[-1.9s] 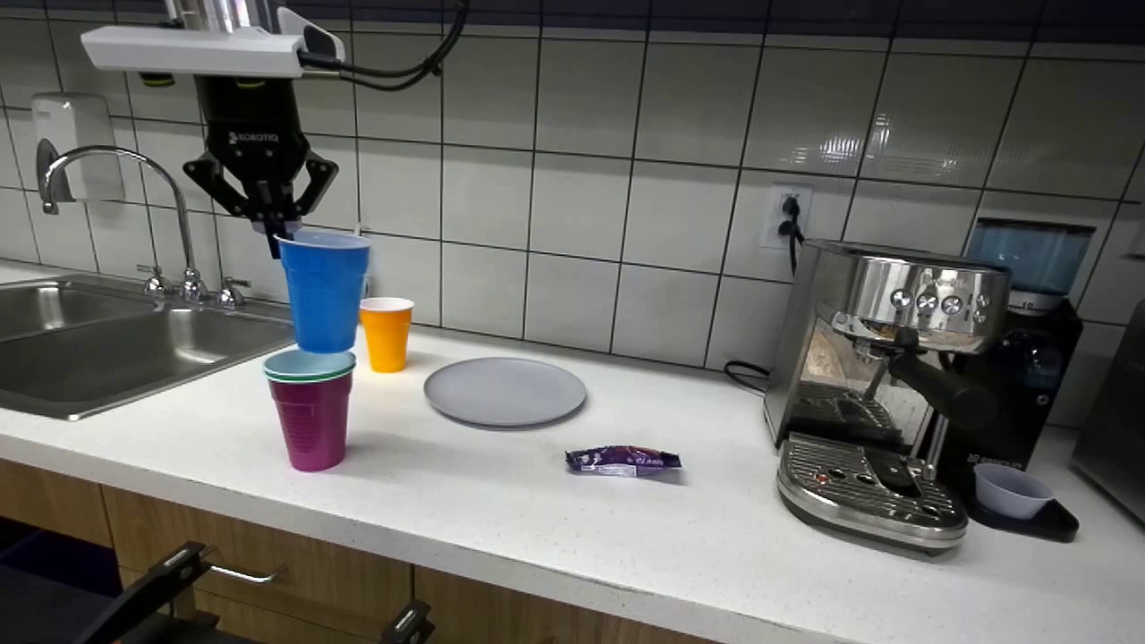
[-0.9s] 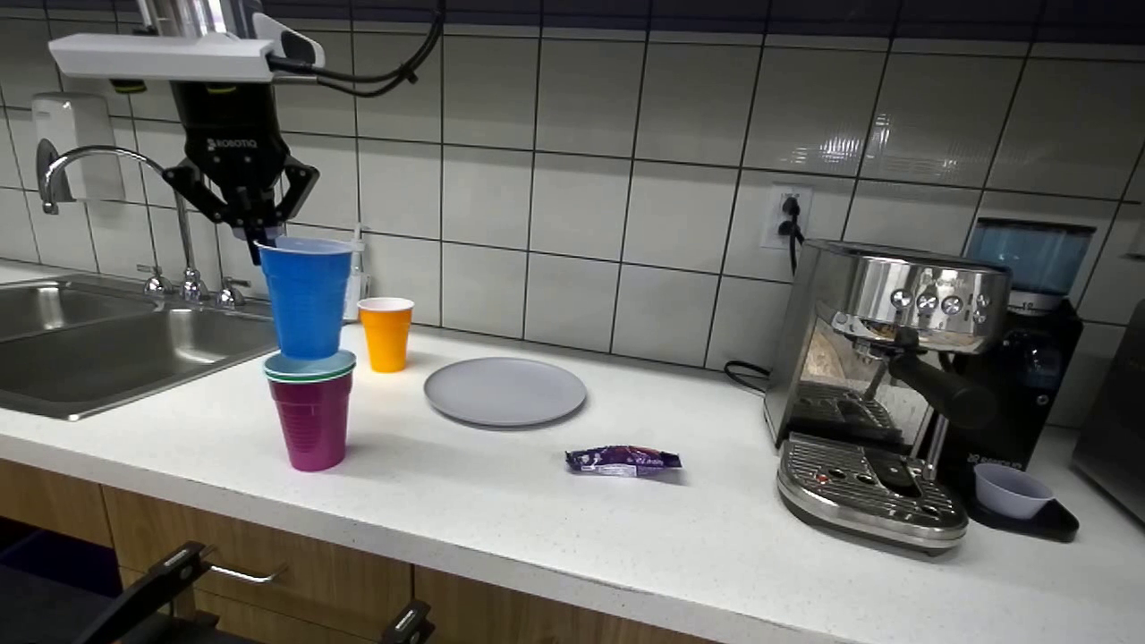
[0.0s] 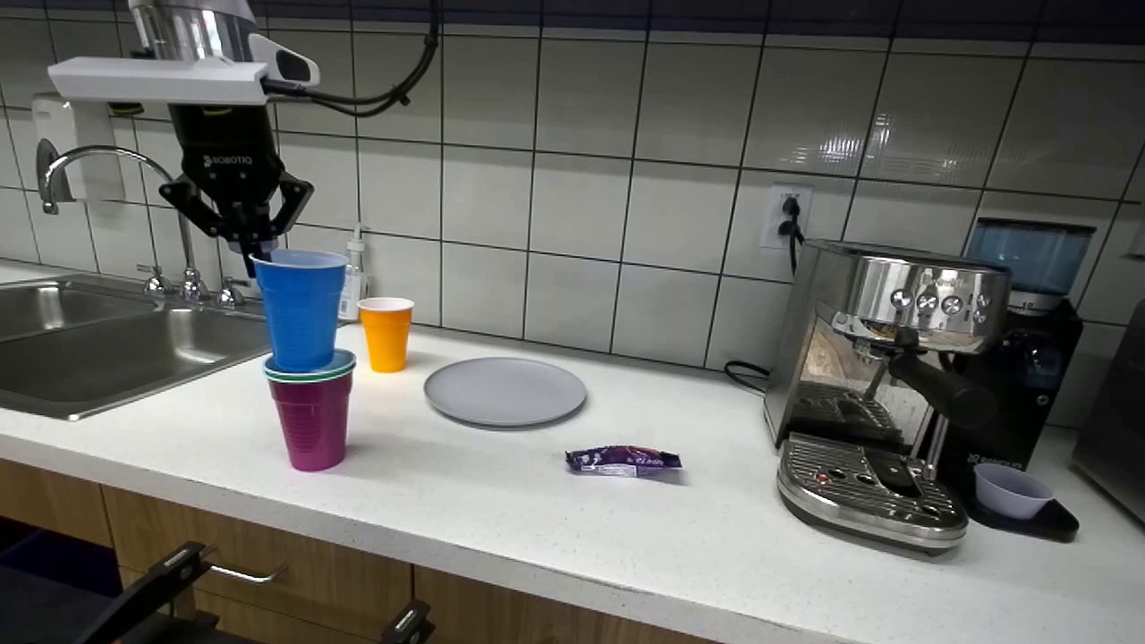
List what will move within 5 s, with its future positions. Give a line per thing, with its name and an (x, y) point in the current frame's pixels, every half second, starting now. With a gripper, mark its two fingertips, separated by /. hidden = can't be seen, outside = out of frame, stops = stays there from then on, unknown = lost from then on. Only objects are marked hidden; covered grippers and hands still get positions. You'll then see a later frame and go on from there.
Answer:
blue plastic cup: (301, 311) (301, 318) (303, 323) (306, 327) (308, 334) (310, 344) (311, 376) (311, 401) stops
gripper: (265, 275)/(260, 275) (264, 281)/(259, 282) (269, 284)/(264, 285) (271, 290)/(266, 290) (272, 298)/(267, 298) (274, 302)/(268, 303) (296, 301)/(243, 304) (311, 292)/(222, 298) (313, 290)/(224, 296) (332, 273)/(247, 276) (348, 261)/(266, 264)

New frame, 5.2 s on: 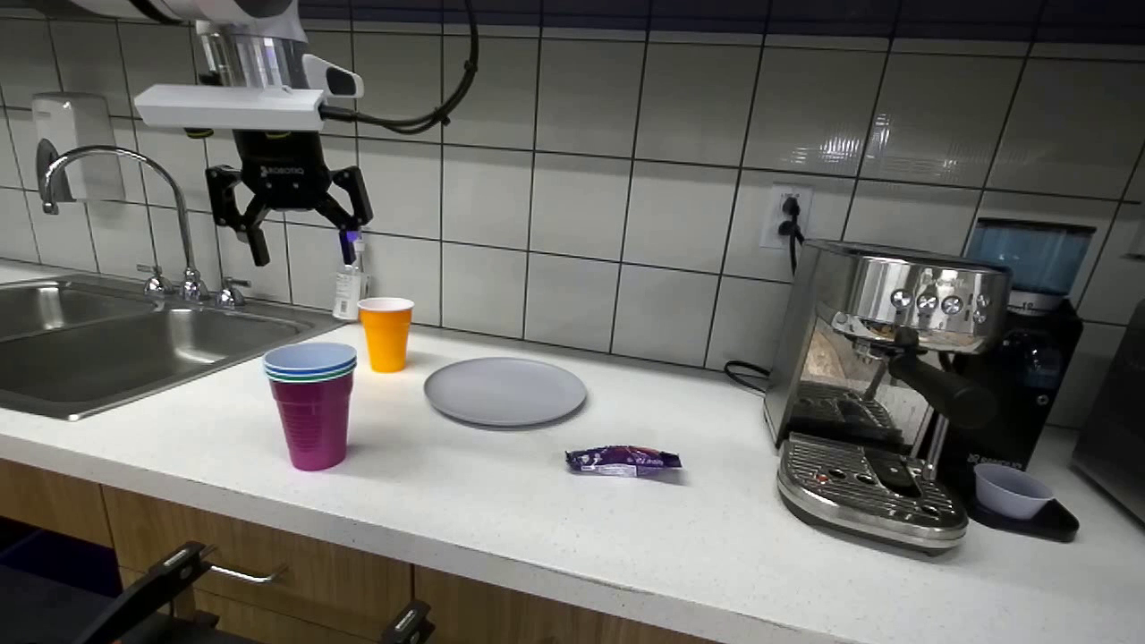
gripper: (348, 261)/(266, 264) (348, 261)/(266, 264) (348, 266)/(267, 269) (356, 276)/(278, 278) (365, 277)/(291, 278) (380, 282)/(311, 282) (394, 288)/(330, 287) (408, 285)/(348, 282) (412, 286)/(357, 283) (413, 296)/(362, 291) (414, 305)/(366, 300)

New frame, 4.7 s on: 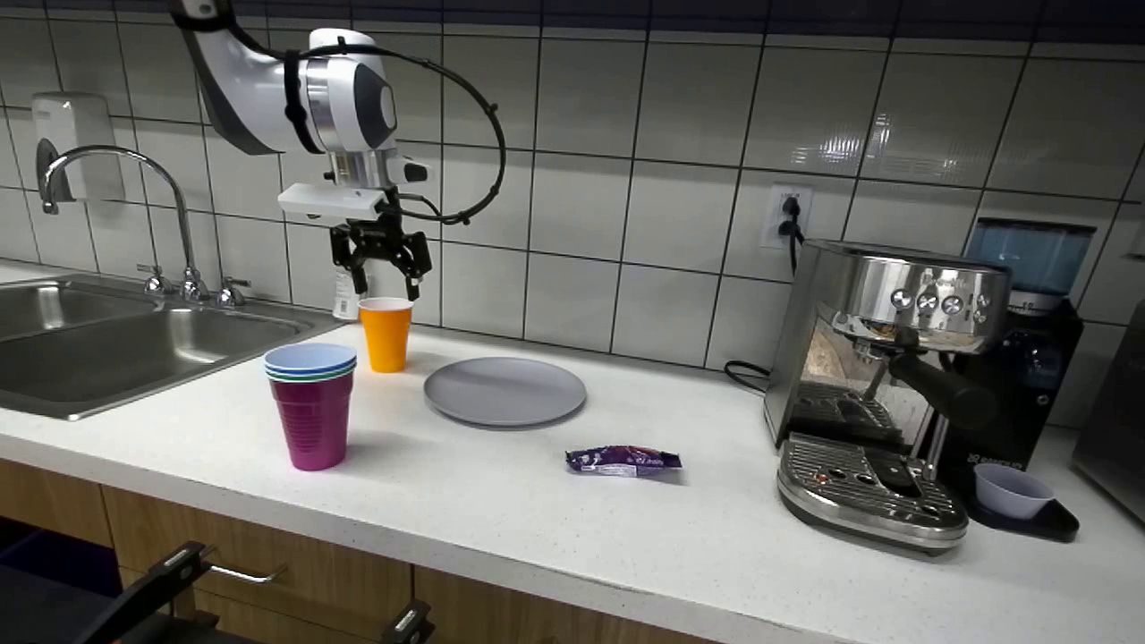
gripper: (413, 300)/(363, 294) (415, 307)/(367, 301) (416, 309)/(370, 302) (417, 308)/(372, 302) (417, 308)/(372, 302) (420, 312)/(376, 305) (422, 319)/(380, 311) (418, 323)/(388, 317) (410, 326)/(404, 325) (412, 322)/(410, 321) (421, 310)/(419, 310)

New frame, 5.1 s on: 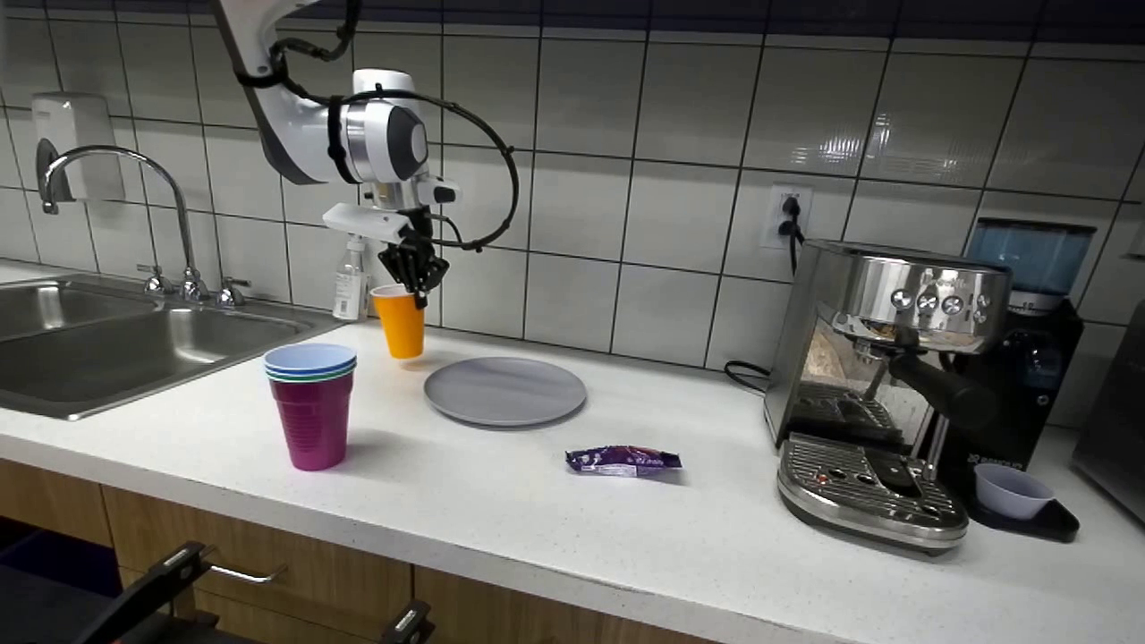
orange plastic cup: (401, 322) (398, 316) (398, 307) (399, 298) (396, 288) (373, 277) (361, 274) (349, 271) (337, 269) (327, 274) (320, 275)
gripper: (422, 309)/(420, 309) (420, 305)/(418, 304) (420, 300)/(417, 299) (424, 286)/(422, 285) (422, 275)/(420, 274) (402, 262)/(399, 261) (391, 246)/(388, 245) (385, 247)/(381, 246) (376, 249)/(373, 248) (369, 252)/(365, 252) (366, 254)/(361, 254)

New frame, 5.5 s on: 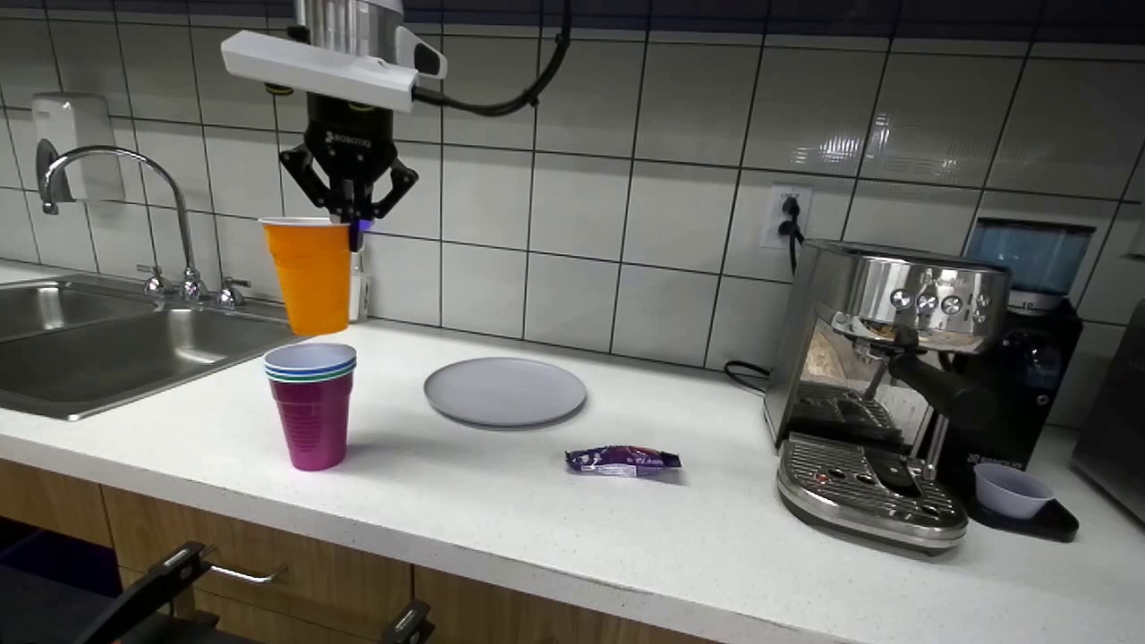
orange plastic cup: (311, 276) (298, 290) (291, 301) (294, 310) (301, 318) (304, 326) (303, 335) (305, 355) (311, 395) stops
gripper: (356, 250)/(352, 249) (346, 263)/(341, 263) (336, 273)/(332, 272) (338, 280)/(334, 279) (343, 288)/(339, 288) (347, 296)/(343, 296) (345, 304)/(341, 303) (349, 307)/(335, 306) (372, 305)/(310, 300) (387, 303)/(305, 298) (413, 300)/(337, 298)

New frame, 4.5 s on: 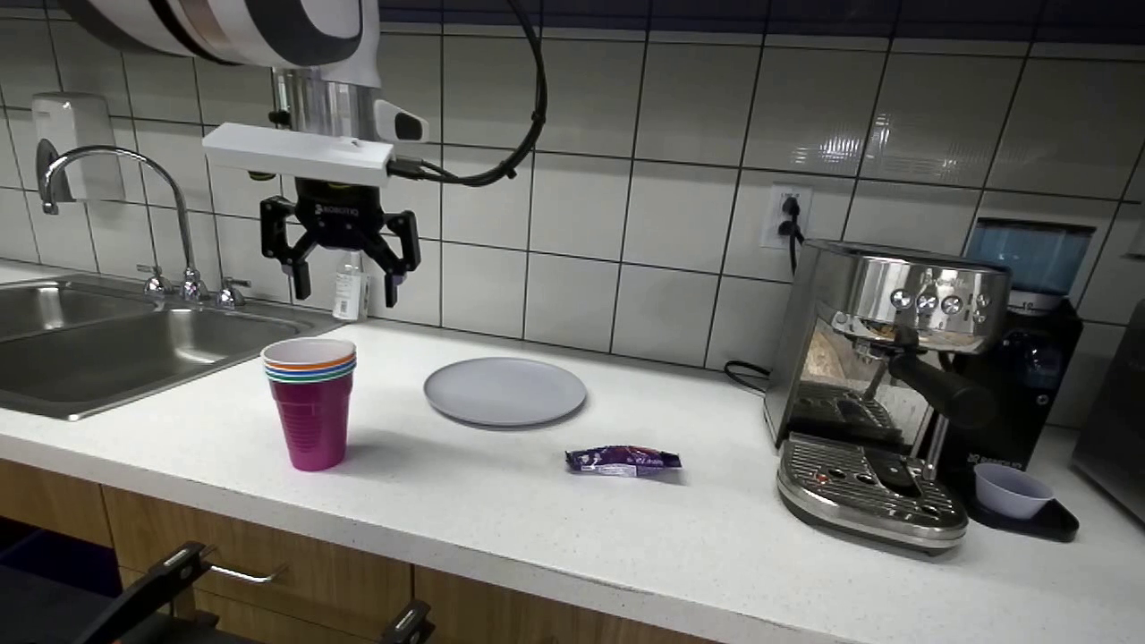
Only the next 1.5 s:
gripper: (388, 303)/(306, 298) (415, 299)/(340, 298) (430, 291)/(361, 292) (431, 290)/(362, 290)

